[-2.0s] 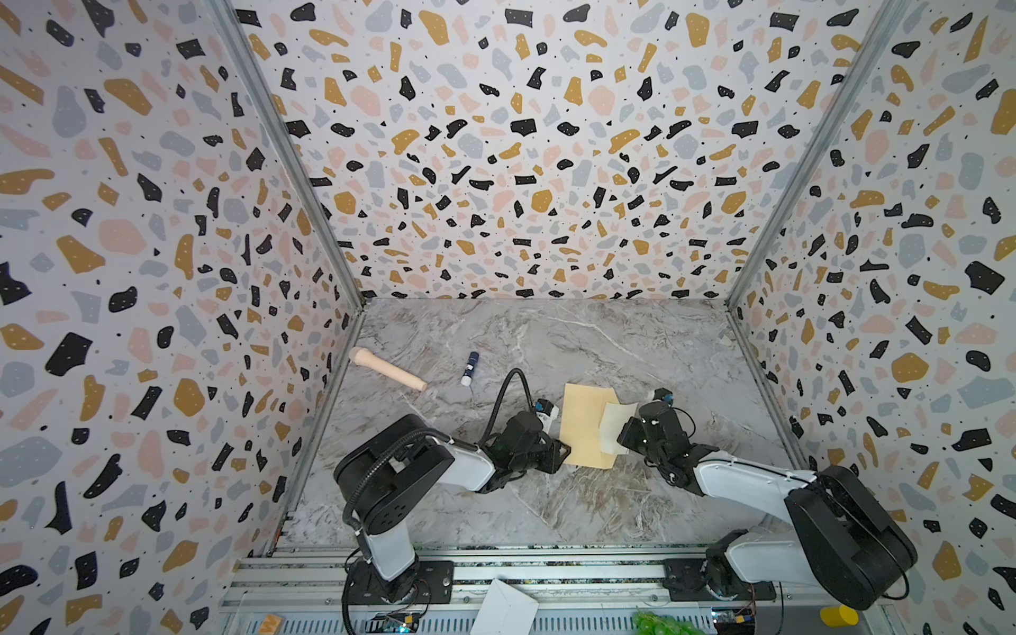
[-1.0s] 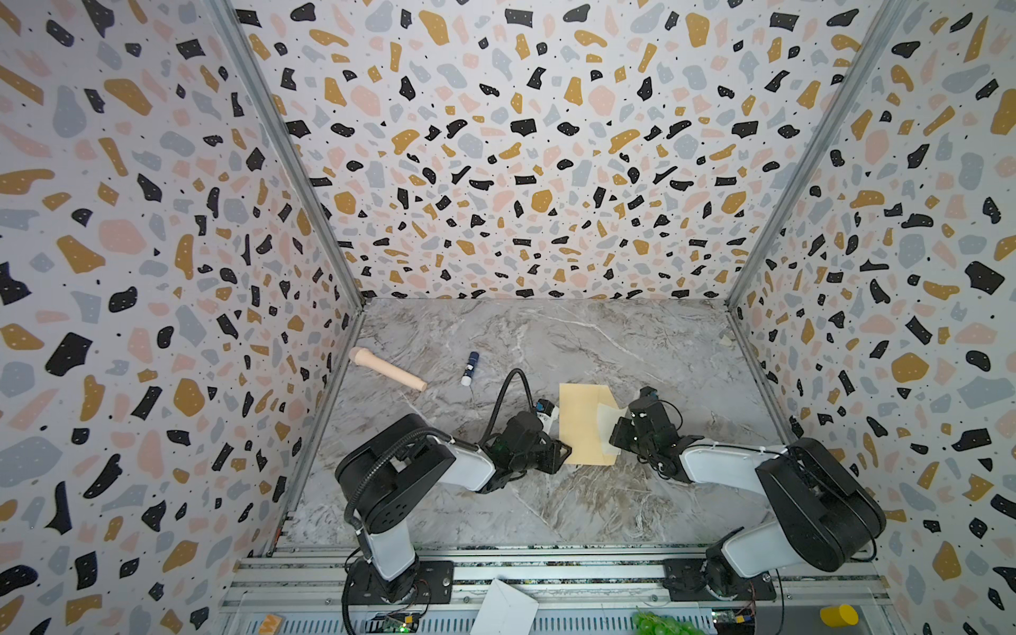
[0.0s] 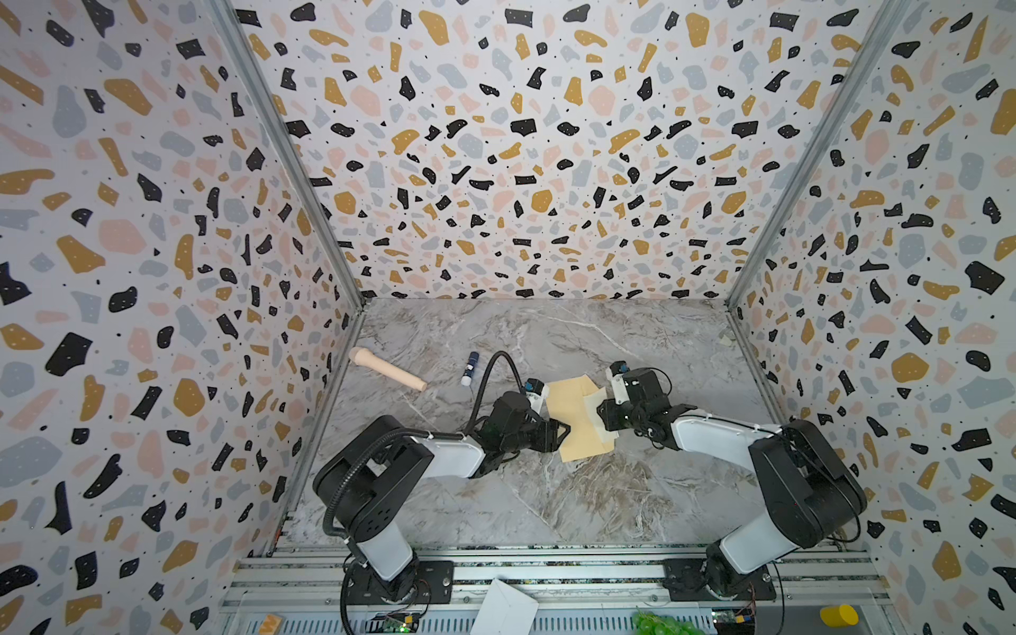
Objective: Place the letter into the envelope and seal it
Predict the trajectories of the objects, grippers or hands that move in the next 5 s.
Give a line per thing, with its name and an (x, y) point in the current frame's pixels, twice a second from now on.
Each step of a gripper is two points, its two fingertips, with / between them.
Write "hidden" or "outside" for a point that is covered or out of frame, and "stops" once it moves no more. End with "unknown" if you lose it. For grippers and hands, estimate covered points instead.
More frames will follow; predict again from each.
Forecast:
robot's right gripper: (597, 407)/(606, 406) (597, 411)/(607, 410) (594, 415)/(606, 415) (599, 400)/(617, 400) (597, 416)/(611, 416) (593, 419)/(606, 419) (589, 422)/(608, 420) (590, 397)/(619, 397) (582, 404)/(611, 404) (580, 407)/(608, 407) (576, 409)/(603, 410)

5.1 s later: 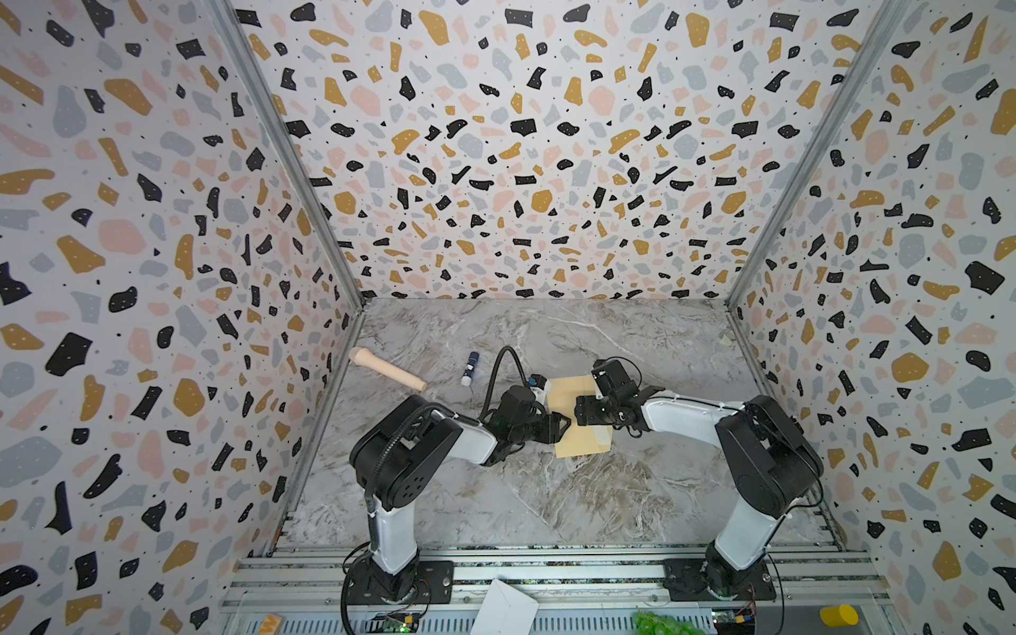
robot's right gripper: (574, 408)/(601, 409) (567, 408)/(592, 410) (564, 405)/(587, 410) (581, 390)/(605, 395) (584, 415)/(608, 419) (581, 421)/(605, 425) (576, 421)/(598, 426) (570, 425)/(592, 430) (567, 426)/(588, 432) (564, 424)/(585, 431) (567, 417)/(589, 423)

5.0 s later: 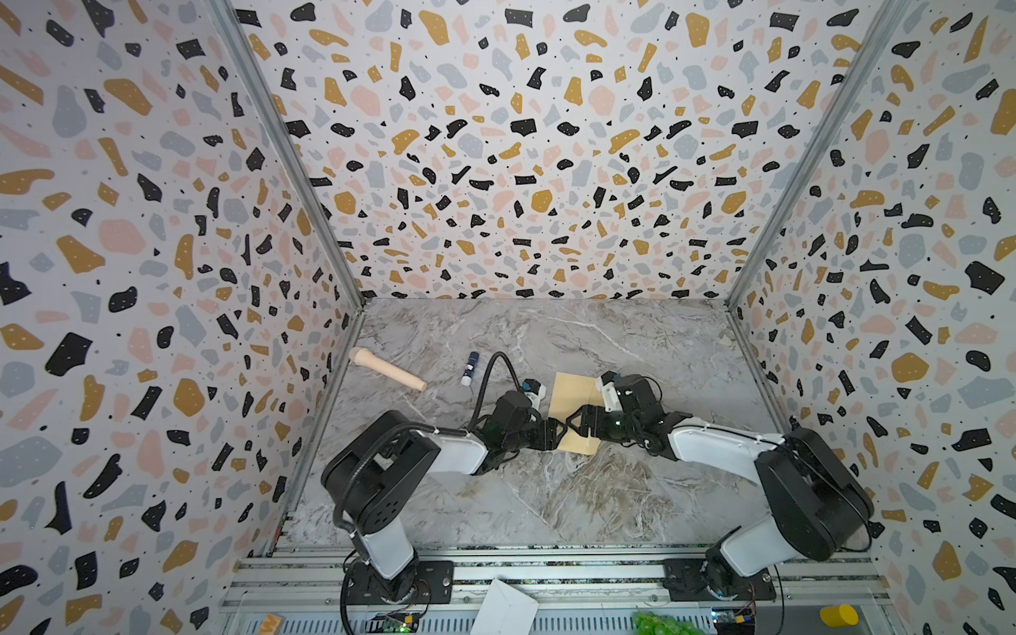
tan envelope: (576, 414) (576, 414) (576, 414) (576, 414) (576, 412) (575, 418) (574, 437) (577, 448) stops
robot's left gripper: (544, 426)/(566, 429) (510, 367)/(547, 378) (582, 372)/(621, 391) (595, 398)/(625, 412) (602, 407)/(609, 411) (596, 424)/(596, 425) (581, 450)/(580, 451) (583, 457)/(581, 470) (567, 385)/(588, 428) (478, 324)/(512, 338) (466, 364)/(492, 374)
robot's right gripper: (567, 417)/(589, 423) (618, 371)/(643, 373) (661, 374)/(692, 383) (679, 377)/(712, 387) (675, 381)/(708, 391) (674, 381)/(706, 391) (669, 383)/(699, 391) (667, 383)/(697, 390) (664, 384)/(693, 390) (653, 384)/(679, 388) (646, 385)/(672, 387)

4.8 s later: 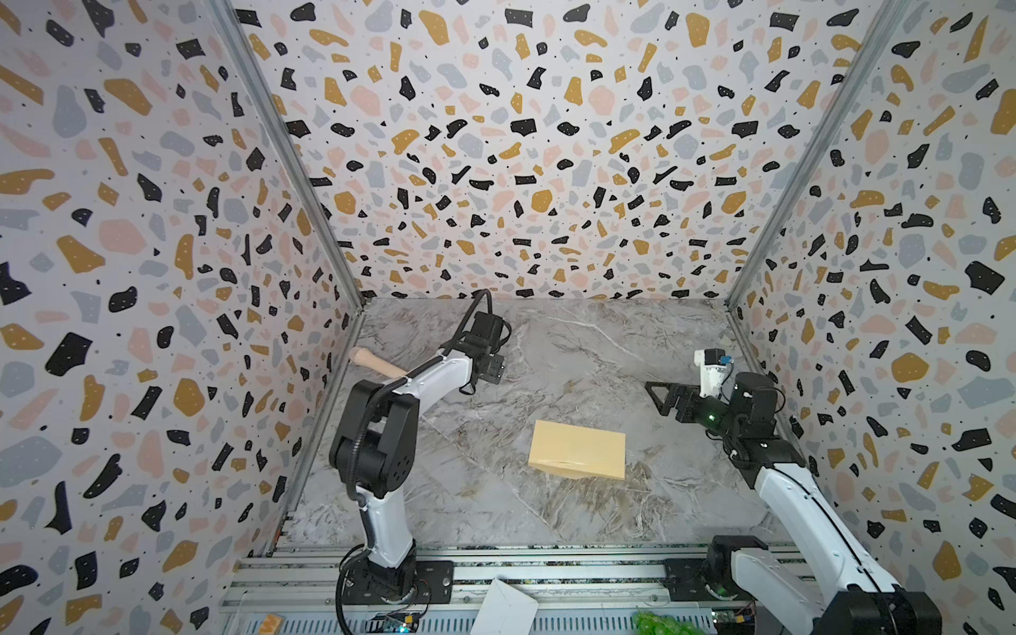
blue and white glue stick: hidden hidden hidden hidden (505, 354) (549, 392) (553, 404) stops
robot's left gripper: (467, 358)/(495, 369) (463, 367)/(487, 375) (466, 370)/(480, 374) (474, 370)/(481, 371) (501, 343)/(508, 346) (549, 401)/(554, 409) (550, 401)/(555, 409) (552, 404)/(556, 412) (553, 399)/(566, 424) (559, 409)/(564, 418) (564, 417)/(567, 428)
robot's right gripper: (648, 385)/(674, 387) (645, 386)/(671, 388) (641, 388)/(667, 389) (639, 389)/(665, 390) (622, 373)/(645, 365) (582, 382)/(598, 362) (559, 402)/(569, 390) (560, 400)/(564, 395) (562, 399)/(565, 393) (561, 409)/(563, 403) (565, 420)/(565, 410)

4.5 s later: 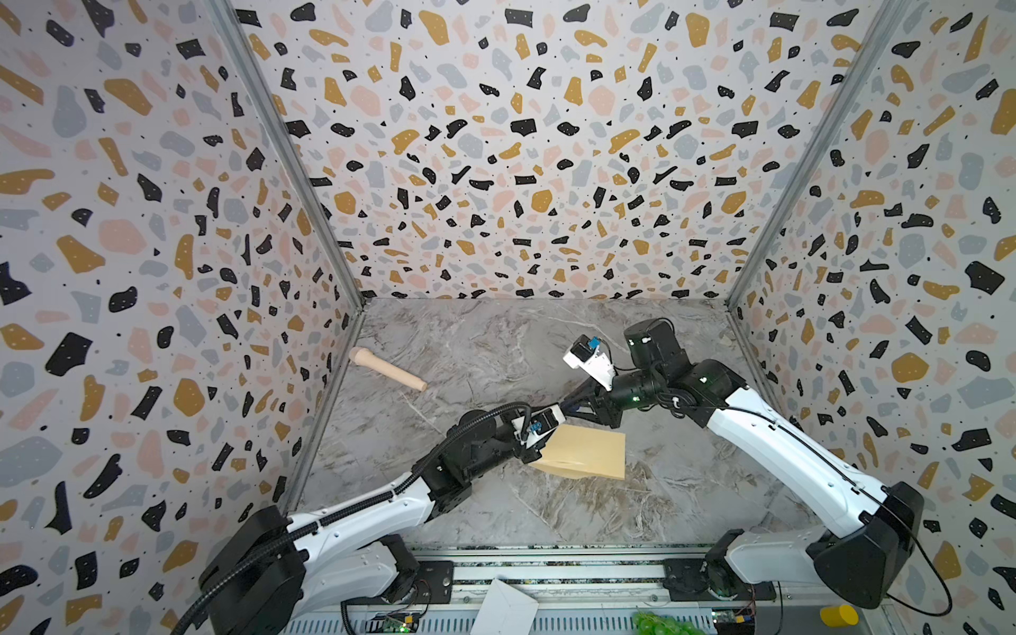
robot's left gripper: (559, 409)/(564, 418) (564, 417)/(567, 428) (566, 423)/(569, 434) (546, 394)/(551, 403) (539, 391)/(545, 400) (540, 390)/(545, 399) (541, 393)/(546, 402) (546, 399)/(551, 408) (567, 411)/(569, 421) stops
robot's right gripper: (561, 409)/(563, 403) (565, 420)/(565, 410) (565, 427)/(564, 415) (576, 399)/(594, 367) (563, 382)/(581, 377) (549, 389)/(562, 387) (549, 390)/(555, 389) (551, 399)/(557, 394) (565, 416)/(567, 404) (559, 419)/(565, 396) (560, 414)/(567, 393)

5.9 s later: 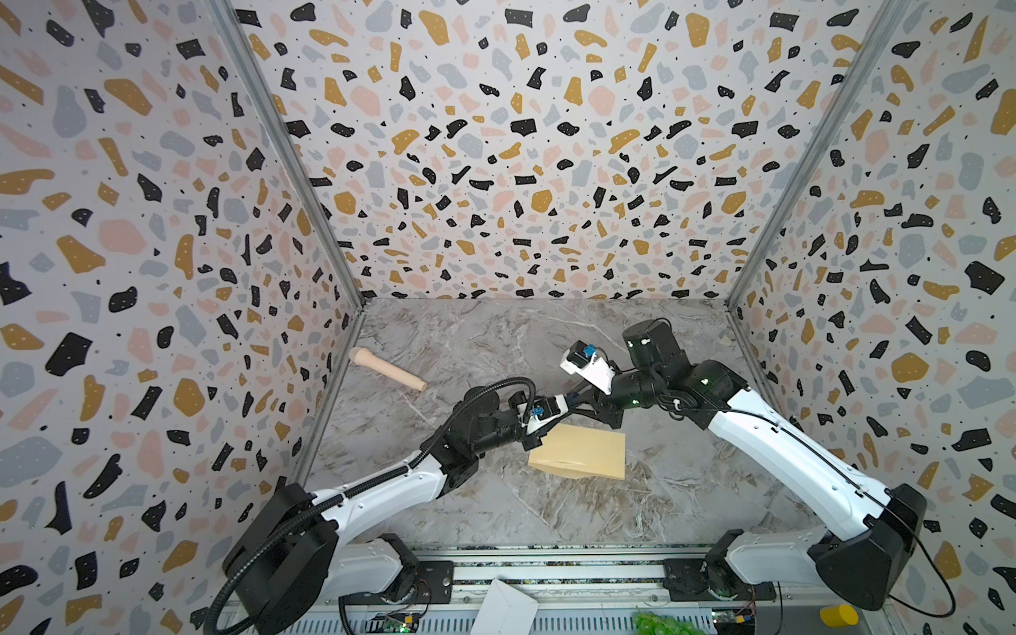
robot's right gripper: (566, 403)/(569, 395) (573, 397)/(576, 389) (577, 395)/(580, 387) (580, 392)/(583, 384) (575, 396)/(578, 388) (563, 405)/(566, 398) (571, 401)/(573, 393) (568, 382)/(573, 377) (569, 387)/(573, 382) (576, 401)/(578, 386) (581, 379)/(601, 363)

